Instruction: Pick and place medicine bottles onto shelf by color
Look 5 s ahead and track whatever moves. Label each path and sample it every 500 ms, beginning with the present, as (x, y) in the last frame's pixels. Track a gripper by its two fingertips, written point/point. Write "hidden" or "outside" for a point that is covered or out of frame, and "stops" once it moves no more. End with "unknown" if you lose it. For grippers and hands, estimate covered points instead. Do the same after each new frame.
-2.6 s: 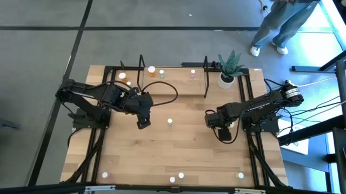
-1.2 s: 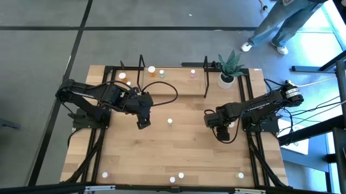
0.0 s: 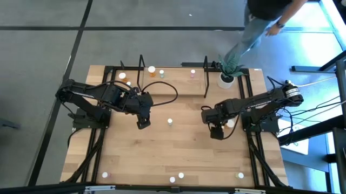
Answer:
robot's left gripper: (148, 107)/(150, 112) (148, 108)/(150, 113) (148, 108)/(150, 113) (148, 108)/(150, 113) (148, 108)/(150, 113) (148, 111)/(150, 116) (149, 112)/(151, 117) (149, 112)/(151, 117) (149, 112)/(151, 117) (149, 112)/(151, 117) (149, 115)/(150, 120)
robot's right gripper: (214, 131)/(215, 123) (218, 130)/(219, 122) (222, 131)/(223, 124) (221, 132)/(222, 125) (221, 132)/(221, 124) (220, 131)/(221, 125) (220, 130)/(220, 126) (218, 131)/(219, 127) (208, 126)/(210, 122) (190, 122)/(191, 118) (186, 116)/(186, 112)

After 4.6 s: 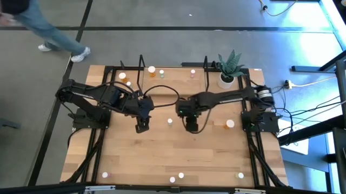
robot's left gripper: (149, 112)/(150, 117) (149, 115)/(150, 120) (149, 115)/(150, 120) (149, 115)/(150, 120) (149, 115)/(150, 120) (149, 115)/(150, 120) (149, 115)/(150, 120) (150, 111)/(151, 116) (156, 104)/(157, 109) (159, 89)/(161, 93) (158, 86)/(161, 90)
robot's right gripper: (188, 120)/(188, 116) (185, 116)/(185, 112) (185, 117)/(185, 113) (185, 118)/(184, 111) (185, 117)/(185, 112) (185, 117)/(185, 113) (185, 116)/(185, 112) (177, 105)/(178, 101) (179, 84)/(181, 80) (182, 74)/(183, 71) (181, 75)/(183, 71)

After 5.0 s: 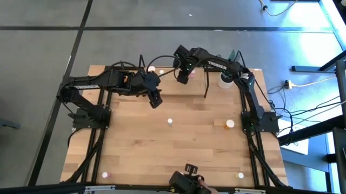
robot's left gripper: (158, 86)/(161, 90) (158, 86)/(161, 90) (158, 86)/(161, 90) (158, 86)/(161, 90) (158, 86)/(161, 90) (157, 86)/(160, 91) (153, 88)/(156, 92) (146, 98)/(149, 103) (134, 120)/(136, 125) (120, 142)/(123, 147) (114, 161)/(116, 167)
robot's right gripper: (181, 75)/(183, 71) (181, 75)/(182, 72) (181, 76)/(182, 72) (180, 76)/(182, 71) (180, 76)/(182, 71) (181, 73)/(182, 69) (182, 69)/(183, 64) (181, 80)/(181, 74) (182, 104)/(180, 98) (184, 116)/(181, 109) (187, 124)/(182, 118)

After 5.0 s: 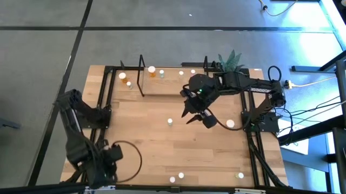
robot's left gripper: (114, 161)/(116, 167) (104, 173)/(104, 180) (103, 177)/(103, 183) (104, 175)/(104, 181) (104, 175)/(104, 181) (104, 174)/(104, 180) (105, 174)/(105, 180) (105, 174)/(106, 180) (106, 170)/(106, 180) stops

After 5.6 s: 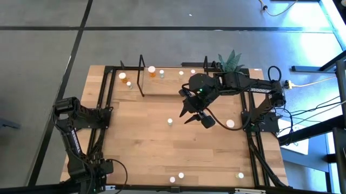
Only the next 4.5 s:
robot's left gripper: (105, 168)/(106, 178) (106, 169)/(106, 176) (106, 171)/(106, 175) (106, 171)/(107, 175) (116, 154)/(116, 158) (136, 129)/(137, 133) (148, 116)/(148, 119) (163, 109)/(163, 112) (171, 106)/(170, 110) (173, 105)/(172, 109)
robot's right gripper: (185, 124)/(180, 118) (185, 124)/(180, 118) (185, 124)/(180, 118) (185, 124)/(180, 118) (185, 124)/(180, 118) (184, 124)/(180, 118) (183, 112)/(181, 105) (193, 104)/(191, 98) (202, 110)/(201, 103) (202, 113)/(201, 106)

